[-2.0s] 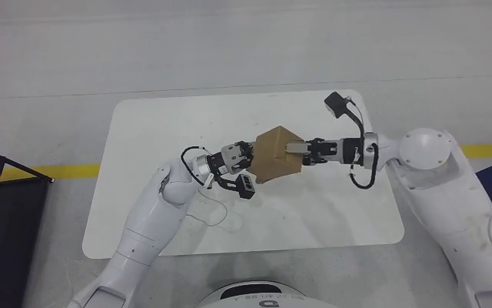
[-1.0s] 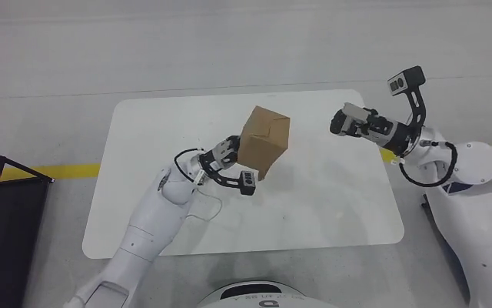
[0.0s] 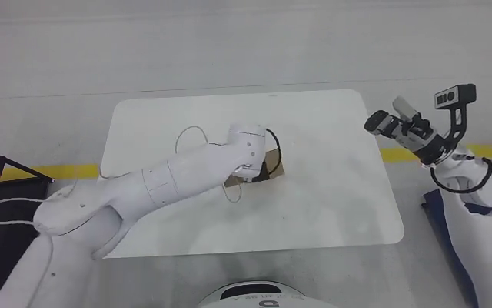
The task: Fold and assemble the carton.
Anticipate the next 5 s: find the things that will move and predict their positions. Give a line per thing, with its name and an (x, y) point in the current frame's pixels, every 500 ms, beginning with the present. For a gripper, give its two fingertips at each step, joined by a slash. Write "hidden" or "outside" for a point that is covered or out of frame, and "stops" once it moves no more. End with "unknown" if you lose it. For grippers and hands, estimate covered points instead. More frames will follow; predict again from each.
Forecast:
brown cardboard carton: (255, 168) (258, 163) (259, 158) (259, 157) (259, 157) (258, 157) (254, 156) (247, 152) stops
robot's left gripper: (252, 157)/(252, 157) (255, 164)/(255, 130) (230, 144)/(199, 109) (181, 175)/(149, 162) (177, 171)/(144, 159) (177, 171)/(144, 159) (177, 171)/(144, 159) (177, 171)/(144, 159) (171, 158)/(147, 148) (148, 163)/(150, 162) (146, 157)/(149, 155)
robot's right gripper: (400, 99)/(368, 114) (383, 100)/(356, 116) (329, 114)/(336, 123) (301, 135)/(323, 134) (257, 179)/(284, 146) (251, 172)/(278, 144) (253, 170)/(273, 150) (245, 155)/(261, 141) (249, 152)/(273, 134) (252, 153)/(283, 133) (247, 151)/(277, 133)

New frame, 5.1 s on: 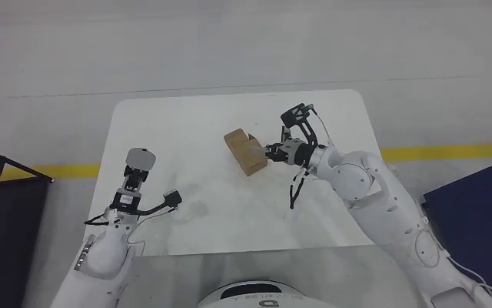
brown cardboard carton: (247, 152) (247, 152) (247, 152) (247, 152) (247, 152) (247, 152) (247, 149) (238, 136) (221, 148) (214, 162) (215, 168)
robot's left gripper: (145, 152)/(145, 155) (158, 148)/(126, 148) (180, 161)/(140, 125) (204, 144)/(200, 106) (199, 166)/(230, 147) (217, 166)/(241, 142) (224, 157)/(242, 137) (221, 122)/(221, 122) (204, 127)/(205, 127) (192, 157)/(192, 156) (183, 161)/(205, 157)
robot's right gripper: (249, 151)/(278, 133) (254, 151)/(283, 135) (245, 153)/(277, 132) (259, 150)/(293, 135) (259, 150)/(293, 135) (259, 150)/(293, 135) (259, 150)/(293, 135) (259, 150)/(293, 135) (259, 150)/(293, 135) (259, 150)/(293, 135) (249, 160)/(280, 142)

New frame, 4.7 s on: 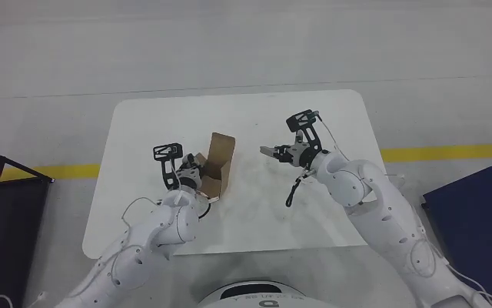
brown cardboard carton: (214, 168) (215, 168) (216, 171) (217, 174) (221, 167) (226, 160) (229, 160) (226, 164) (223, 167) (220, 170) (219, 168)
robot's left gripper: (195, 158)/(196, 158) (186, 163)/(205, 160) (189, 165)/(208, 161) (190, 166)/(209, 163) (186, 162)/(213, 156) (168, 173)/(181, 149) (179, 182)/(175, 153) (175, 166)/(179, 145) (165, 163)/(184, 157) (170, 173)/(195, 179) (175, 173)/(202, 179)
robot's right gripper: (259, 150)/(293, 135) (242, 163)/(268, 146) (224, 172)/(249, 152) (221, 171)/(237, 153) (219, 156)/(225, 149) (235, 138)/(235, 138) (236, 139)/(236, 139) (234, 146)/(234, 146) (231, 148)/(231, 147) (223, 149)/(223, 148) (217, 153)/(222, 137)

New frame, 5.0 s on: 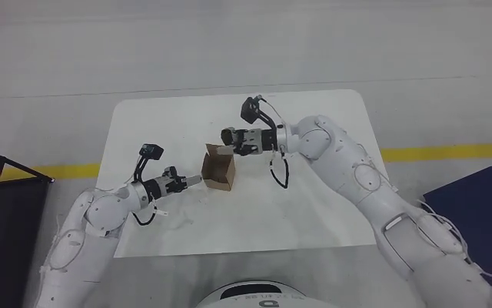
robot's left gripper: (175, 173)/(202, 179) (168, 170)/(196, 175) (178, 168)/(207, 174) (181, 171)/(209, 178) (183, 172)/(211, 179) (183, 174)/(210, 181) (162, 165)/(189, 167) (184, 163)/(213, 168) (172, 162)/(198, 163) (182, 166)/(211, 173) (181, 167)/(211, 174)
robot's right gripper: (217, 153)/(222, 137) (233, 173)/(247, 146) (229, 169)/(244, 146) (223, 168)/(239, 145) (219, 163)/(235, 142) (213, 169)/(226, 150) (212, 169)/(222, 153) (212, 171)/(221, 156) (213, 172)/(221, 158) (213, 173)/(221, 159) (214, 169)/(223, 154)

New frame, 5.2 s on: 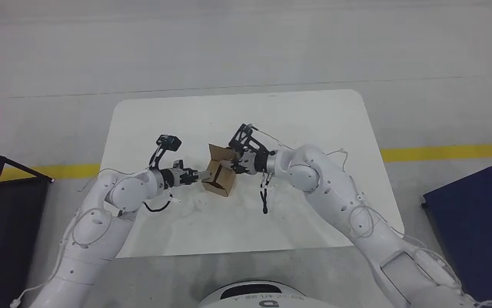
brown cardboard carton: (220, 172) (220, 172) (229, 162) (239, 152) (248, 142) (248, 147) (238, 153) (231, 155) (222, 160) (224, 160) (232, 160)
robot's left gripper: (181, 167)/(211, 174) (182, 164)/(214, 175) (184, 165)/(216, 176) (180, 161)/(212, 171) (165, 158)/(198, 165) (166, 160)/(198, 168) (167, 159)/(199, 167) (175, 161)/(207, 170) (183, 160)/(215, 170) (173, 161)/(205, 169) (182, 167)/(214, 178)
robot's right gripper: (218, 165)/(227, 152) (221, 175)/(229, 162) (216, 175)/(222, 163) (219, 163)/(220, 163) (258, 136)/(258, 136) (250, 144)/(269, 127) (240, 138)/(243, 134) (231, 143)/(233, 140) (218, 158)/(225, 145) (226, 147)/(226, 147) (241, 147)/(241, 146)

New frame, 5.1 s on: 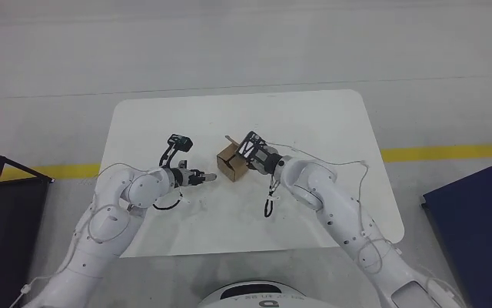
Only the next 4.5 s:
robot's left gripper: (184, 167)/(217, 177) (192, 161)/(224, 172) (193, 160)/(225, 171) (189, 156)/(222, 165) (180, 150)/(215, 158) (192, 156)/(225, 166) (193, 156)/(226, 166) (196, 156)/(229, 167) (190, 156)/(223, 165) (195, 154)/(228, 165)
robot's right gripper: (241, 148)/(241, 148) (237, 152)/(237, 152) (226, 173)/(235, 155) (227, 174)/(235, 156) (226, 171)/(234, 155) (226, 168)/(235, 151) (243, 151)/(252, 142) (240, 156)/(251, 146) stops

